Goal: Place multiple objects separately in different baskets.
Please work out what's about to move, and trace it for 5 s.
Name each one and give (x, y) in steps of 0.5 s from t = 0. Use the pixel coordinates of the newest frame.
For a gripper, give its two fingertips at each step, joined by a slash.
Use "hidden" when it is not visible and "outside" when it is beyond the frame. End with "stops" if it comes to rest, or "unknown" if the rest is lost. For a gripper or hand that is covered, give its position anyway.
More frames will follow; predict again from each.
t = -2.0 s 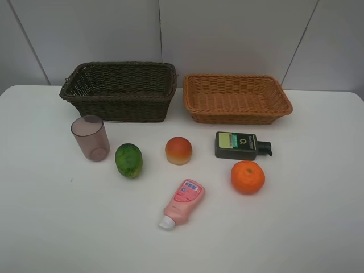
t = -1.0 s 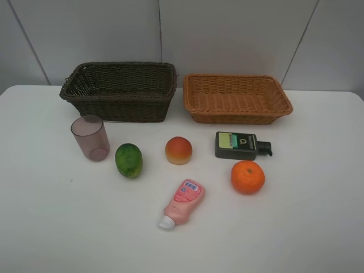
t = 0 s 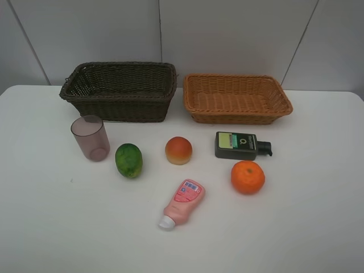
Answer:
orange: (247, 177) (247, 177) (247, 177) (247, 177) (247, 177) (247, 177) (248, 177) (250, 177) (250, 167) (248, 125) (241, 89)
right gripper: outside (346, 82)/(361, 81) (275, 129)/(311, 131) (240, 154)/(283, 158) (227, 165)/(271, 170) (227, 173)/(269, 177) (227, 179)/(267, 182) (230, 181)/(266, 181) (231, 171)/(267, 169) (227, 133)/(265, 124) (223, 97)/(258, 85)

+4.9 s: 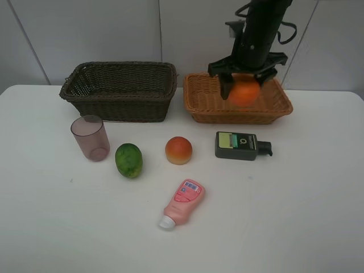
orange: (243, 90) (231, 80) (221, 91) (213, 96) stops
right gripper: (224, 99)/(260, 87) (215, 86)/(245, 78) (208, 92)/(240, 85) (213, 96)/(243, 85) (241, 131)/(254, 118) (247, 161)/(256, 141) (244, 165)/(252, 142) (246, 169)/(251, 144) (248, 168)/(252, 144) (246, 167)/(250, 144) (245, 168)/(247, 145)

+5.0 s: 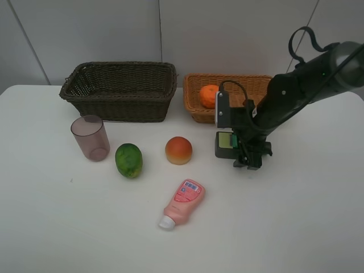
black pump bottle with green label: (241, 146) (241, 146) (241, 147) (244, 144) (234, 125) (202, 87) (157, 29) (152, 44) (153, 58) (157, 73) (153, 83)
right gripper: (245, 168)/(247, 145) (245, 168)/(247, 145) (245, 166)/(248, 145) (251, 164)/(252, 142) (240, 147)/(245, 125) (204, 110)/(215, 88) (151, 36)/(164, 26) (137, 55)/(152, 40) (132, 63)/(145, 46) (130, 67)/(139, 49) (123, 59)/(130, 42)

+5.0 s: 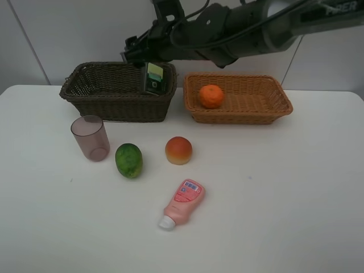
right gripper: (122, 57)/(129, 40) (130, 76)/(137, 54) (164, 105)/(179, 101) (161, 116)/(185, 114) (159, 127)/(191, 126) (158, 140)/(198, 140) (157, 140)/(198, 140) (159, 148)/(199, 146) (162, 152)/(197, 151) (166, 154)/(193, 153) (166, 152)/(194, 150)

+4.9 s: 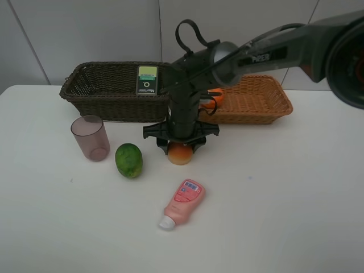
round golden-red bun: (180, 151) (182, 135) (214, 108) (248, 85) (245, 96) (239, 91) stops
right gripper: (166, 154)/(193, 153) (168, 141)/(197, 136) (200, 113)/(228, 106) (235, 87)/(261, 86) (233, 97)/(260, 96) (231, 94)/(264, 95) (257, 86)/(297, 89) (317, 89)/(363, 91) outside outside outside

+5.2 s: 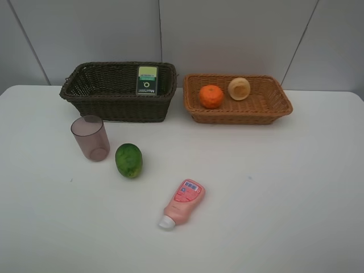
left gripper: outside outside outside outside outside outside (38, 101)/(4, 98) (68, 120)/(25, 111) (104, 139)/(68, 122) (104, 150)/(76, 130) (102, 153)/(80, 134)

